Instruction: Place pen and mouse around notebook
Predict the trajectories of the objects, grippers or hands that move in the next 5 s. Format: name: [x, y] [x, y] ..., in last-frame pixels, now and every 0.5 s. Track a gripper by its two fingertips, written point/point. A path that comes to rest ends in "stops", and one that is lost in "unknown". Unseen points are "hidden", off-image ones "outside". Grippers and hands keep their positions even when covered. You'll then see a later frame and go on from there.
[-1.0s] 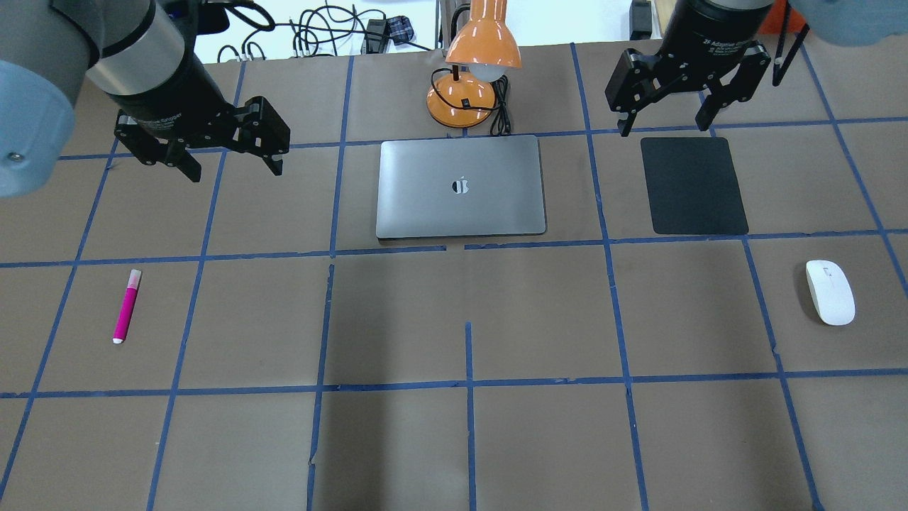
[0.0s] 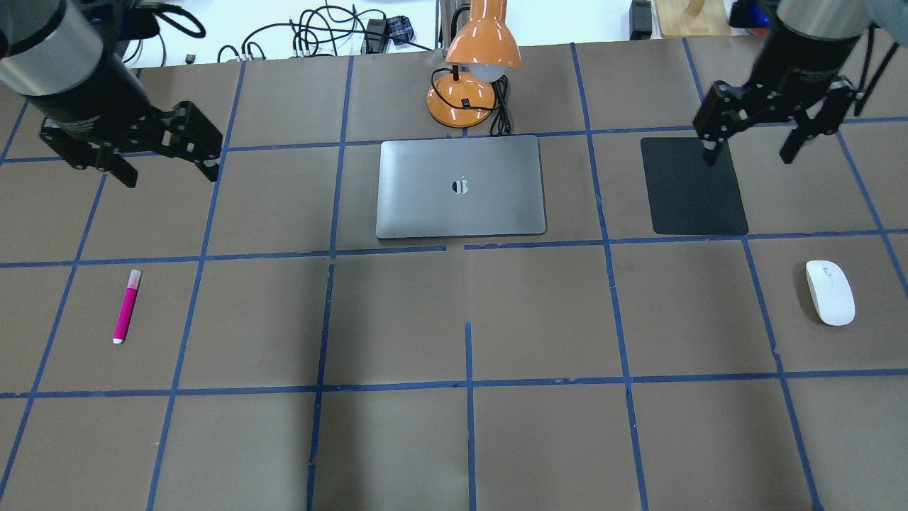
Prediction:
pink marker pen: [126, 307] [126, 307] [126, 307] [126, 307] [126, 307] [124, 307] [123, 307] [181, 285] [283, 273] [357, 294] [430, 315]
white computer mouse: [830, 292] [830, 292] [830, 292] [830, 292] [830, 292] [830, 292] [830, 284] [816, 231] [762, 154] [734, 163] [707, 171]
robot's left gripper: [139, 182]/[214, 176] [23, 225]/[87, 223] [60, 282]/[109, 286] [94, 304]/[137, 308] [101, 307]/[142, 309] [115, 310]/[138, 311] [124, 311]/[132, 310] [177, 291]/[186, 287] [289, 281]/[296, 274] [404, 316]/[408, 307] [452, 330]/[453, 321]
robot's right gripper: [708, 163]/[780, 161] [823, 240]/[886, 236] [846, 304]/[906, 300] [817, 312]/[871, 310] [814, 304]/[868, 303] [812, 303]/[865, 305] [814, 295]/[850, 296] [802, 242]/[839, 241] [738, 164]/[773, 163] [689, 173]/[722, 173] [680, 185]/[712, 184]

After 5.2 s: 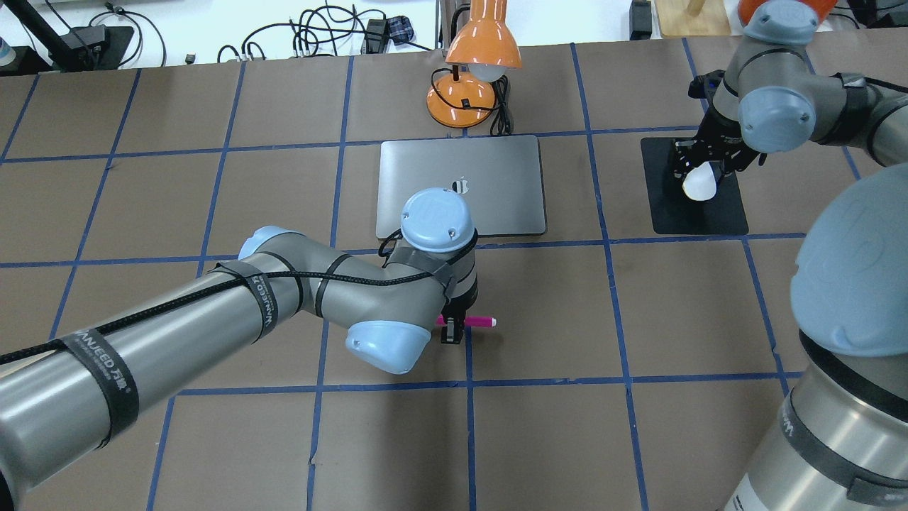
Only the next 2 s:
robot's left gripper: [458, 326]/[459, 317] [467, 312]/[467, 303] [464, 328]/[465, 300] [440, 311]/[459, 263] [331, 269]/[389, 234]
robot's right gripper: [679, 185]/[712, 184] [676, 171]/[725, 169] [663, 130]/[717, 125] [652, 109]/[718, 101] [646, 99]/[721, 92]

